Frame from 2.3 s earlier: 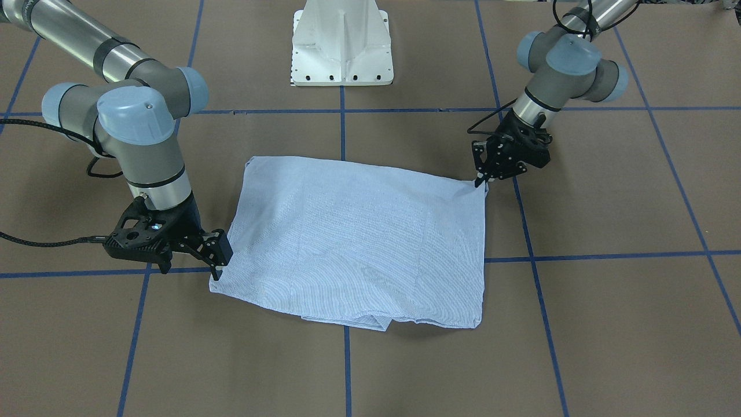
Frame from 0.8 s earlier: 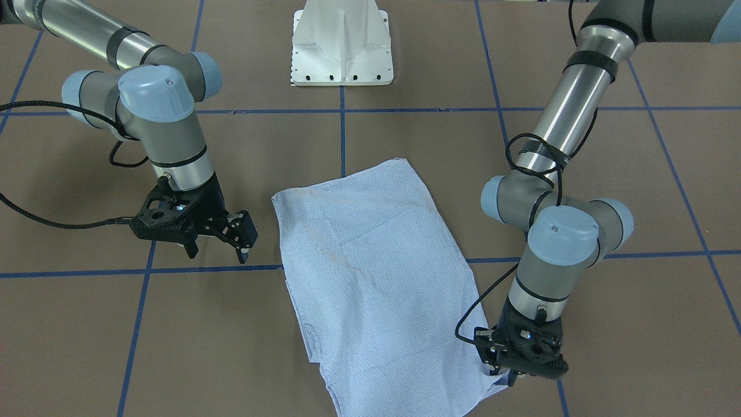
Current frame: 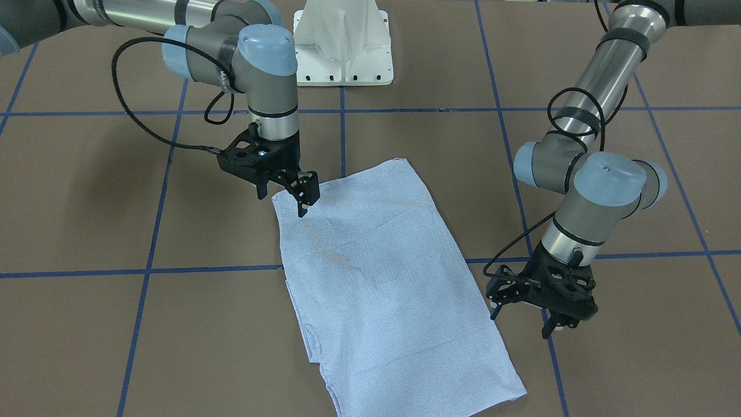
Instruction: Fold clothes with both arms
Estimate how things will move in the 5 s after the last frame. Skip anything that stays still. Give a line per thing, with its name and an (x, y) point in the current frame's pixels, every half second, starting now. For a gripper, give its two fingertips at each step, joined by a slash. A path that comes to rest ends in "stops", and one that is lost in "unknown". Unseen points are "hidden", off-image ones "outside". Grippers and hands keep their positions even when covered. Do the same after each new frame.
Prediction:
robot's left gripper: (542, 335)/(494, 317) (537, 331)/(490, 314) (536, 331)/(489, 313) (536, 330)/(489, 313) (536, 330)/(489, 313) (535, 328)/(488, 310) (532, 312)/(486, 295) (483, 216)/(446, 202) (447, 173)/(416, 165) (426, 169)/(405, 166) (414, 173)/(392, 171)
robot's right gripper: (300, 216)/(263, 200) (320, 201)/(288, 182) (332, 201)/(301, 182) (330, 206)/(301, 187) (325, 205)/(310, 196) (326, 202)/(317, 197) (325, 199)/(324, 198) stops

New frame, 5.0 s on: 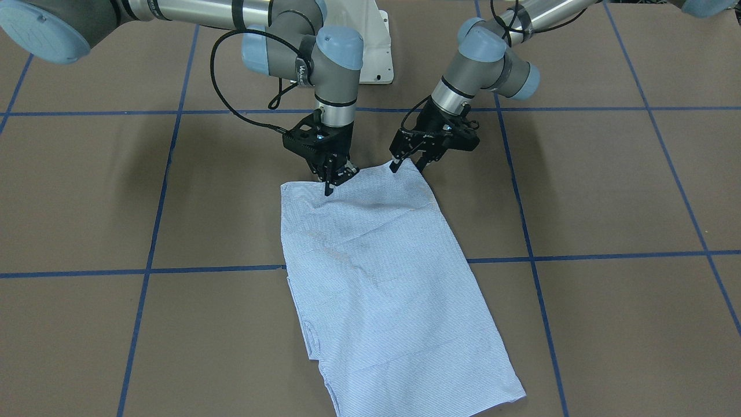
light blue striped shirt: (388, 298) (386, 296) (380, 288) (340, 214) (334, 183) (331, 169) (332, 189) (333, 210) (334, 217) stops
robot's left gripper: (414, 173)/(392, 171) (403, 167)/(393, 165) (402, 159)/(401, 159) (394, 108)/(393, 108) (394, 43)/(394, 43) (381, 67)/(380, 67) (390, 132)/(389, 132) (402, 205)/(401, 205) (406, 244)/(402, 243) (445, 247)/(408, 239) (527, 210)/(480, 191)
robot's right gripper: (328, 194)/(326, 193) (327, 194)/(326, 193) (317, 189)/(315, 188) (299, 108)/(297, 108) (279, 54)/(278, 54) (284, 88)/(283, 88) (291, 152)/(290, 151) (288, 206)/(287, 206) (299, 239)/(294, 237) (301, 250)/(269, 240) (207, 237)/(156, 230)

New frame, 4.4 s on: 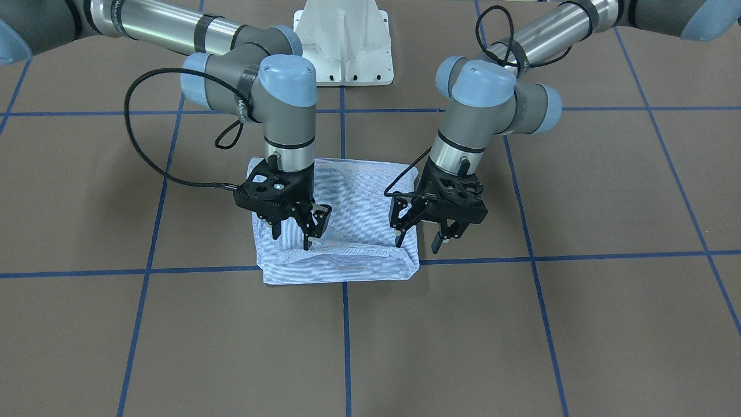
robot's left gripper: (431, 251)/(403, 245) (508, 219)/(463, 201) (653, 185)/(593, 164) outside/(735, 152) outside outside outside outside stops
robot's right gripper: (306, 248)/(278, 238) (235, 244)/(186, 235) (51, 211)/outside outside outside outside outside stops

